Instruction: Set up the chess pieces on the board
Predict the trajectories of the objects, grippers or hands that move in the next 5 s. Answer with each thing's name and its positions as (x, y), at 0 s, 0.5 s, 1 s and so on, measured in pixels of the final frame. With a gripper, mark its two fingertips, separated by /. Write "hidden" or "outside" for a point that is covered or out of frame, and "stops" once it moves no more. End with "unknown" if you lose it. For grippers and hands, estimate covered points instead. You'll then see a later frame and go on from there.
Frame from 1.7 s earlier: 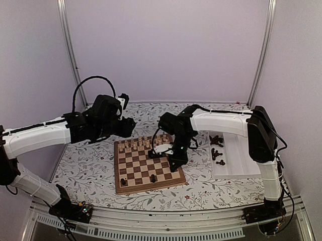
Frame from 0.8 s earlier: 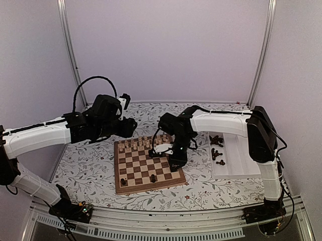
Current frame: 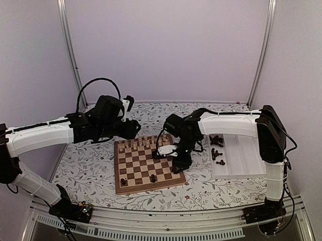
robot's left gripper: (128, 124)/(140, 127) (130, 126)/(141, 129) (130, 126)/(141, 129) (130, 126)/(142, 129) (137, 122)/(148, 125) (148, 119)/(158, 123) (148, 119)/(159, 122) (148, 121)/(158, 125) (149, 124)/(159, 128) (157, 126)/(167, 131) (158, 126)/(167, 131)
robot's right gripper: (176, 172)/(175, 164) (175, 171)/(175, 162) (175, 170)/(175, 162) (177, 173)/(177, 164) (211, 150)/(213, 142) (223, 162)/(225, 156) (221, 165)/(223, 158) (220, 170)/(222, 163) (220, 169)/(221, 165) (221, 161)/(222, 157) (221, 164)/(220, 157)

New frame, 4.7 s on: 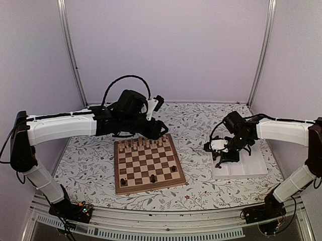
dark pawn: (218, 166) (218, 166) (217, 166) (220, 156) (212, 142) (206, 124) (207, 123) (207, 124) (208, 125) (188, 109) hidden
dark pawn: (219, 164) (219, 164) (218, 165) (221, 156) (213, 143) (208, 124) (209, 124) (210, 126) (210, 127) (212, 141) (212, 140)
robot's left gripper: (158, 126)/(167, 130) (158, 126)/(168, 131) (158, 127)/(168, 131) (164, 132)/(174, 137) (181, 138)/(190, 145) (197, 131)/(204, 139) (204, 123)/(210, 128) (207, 126)/(210, 128) (208, 127)/(209, 128) (178, 114)/(179, 115) (132, 167)/(134, 168)
robot's right gripper: (221, 162)/(221, 155) (221, 164)/(219, 157) (220, 166)/(219, 163) (223, 159)/(223, 158) (214, 145)/(214, 143) (209, 129)/(209, 127) (210, 128)/(210, 126) (211, 128)/(211, 127) (211, 129)/(211, 128) (213, 143)/(213, 142) (213, 142)/(213, 140)

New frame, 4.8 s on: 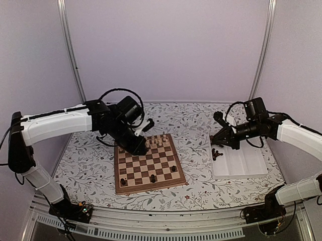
robot's left gripper: (143, 153)/(145, 153) (130, 173)/(131, 174) (130, 171)/(134, 174) (131, 171)/(134, 173) (137, 170)/(138, 170) (146, 164)/(147, 165) (119, 144)/(123, 146) (109, 143)/(115, 146) (115, 145)/(119, 148) stops

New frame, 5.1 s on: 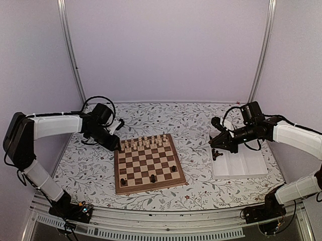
dark pawn: hidden hidden hidden (121, 147) (127, 141) (145, 143) (152, 142) (170, 136) (177, 136) stops
dark pawn: (210, 143) (210, 143) (210, 143) (209, 144) (207, 149) (197, 171) (191, 175) stops
robot's left gripper: (114, 145)/(119, 148) (115, 148)/(121, 151) (117, 149)/(120, 151) (114, 150)/(116, 151) (121, 144)/(123, 145) (141, 147)/(143, 148) (148, 145)/(150, 147) (168, 140)/(170, 142) (174, 141)/(176, 143) (176, 136)/(178, 138) (172, 132)/(177, 138)
robot's right gripper: (212, 145)/(212, 144) (212, 146)/(212, 144) (212, 146)/(212, 144) (211, 146)/(212, 144) (209, 151)/(209, 149) (199, 172)/(199, 171) (197, 176)/(197, 170) (186, 137)/(184, 132) (181, 131)/(178, 128) (178, 135)/(176, 133) (177, 135)/(177, 134)

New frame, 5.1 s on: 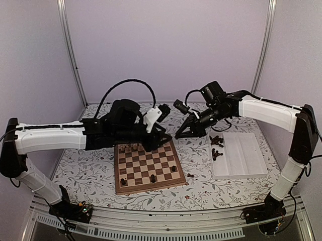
dark pawn: (176, 138) hidden (165, 168) stops
dark pawn: (191, 175) (191, 175) (191, 175) (191, 175) (191, 175) (191, 175) (191, 175) (191, 175) (188, 165) (182, 148) (181, 148)
robot's left gripper: (166, 131)/(171, 138) (115, 103)/(128, 112) (110, 103)/(123, 111) (110, 103)/(123, 111) (115, 107)/(128, 116) (116, 108)/(129, 117) (117, 109)/(130, 118) (118, 110)/(131, 119) (139, 120)/(149, 127) (166, 137)/(172, 140) (173, 145)/(178, 146)
robot's right gripper: (177, 137)/(177, 136) (164, 157)/(164, 155) (165, 169)/(165, 167) (166, 172)/(166, 168) (170, 169)/(169, 161) (193, 174)/(193, 167) (191, 178)/(191, 172) (192, 177)/(192, 173) (191, 168)/(192, 166) (184, 150)/(184, 148) (183, 150)/(183, 148)

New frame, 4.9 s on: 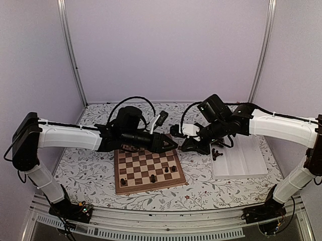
dark pawn: (181, 148) (181, 148) hidden hidden (183, 140) (186, 115) (188, 108) (191, 108) (192, 108) (188, 111) (179, 117)
robot's left gripper: (173, 145)/(177, 146) (177, 146)/(180, 147) (179, 147)/(182, 147) (180, 148)/(182, 149) (180, 140)/(181, 141) (182, 109)/(183, 110) (183, 108)/(185, 108) (187, 107)/(189, 107) (189, 107)/(191, 108) (188, 109)/(192, 110) (139, 73)/(151, 77)
robot's right gripper: (183, 150)/(183, 148) (183, 150)/(183, 148) (182, 151)/(182, 149) (183, 151)/(183, 149) (187, 138)/(188, 129) (195, 110)/(194, 108) (195, 107)/(192, 108) (194, 109)/(192, 109) (193, 110)/(192, 110) (192, 110)/(192, 110) (177, 121)/(178, 120)

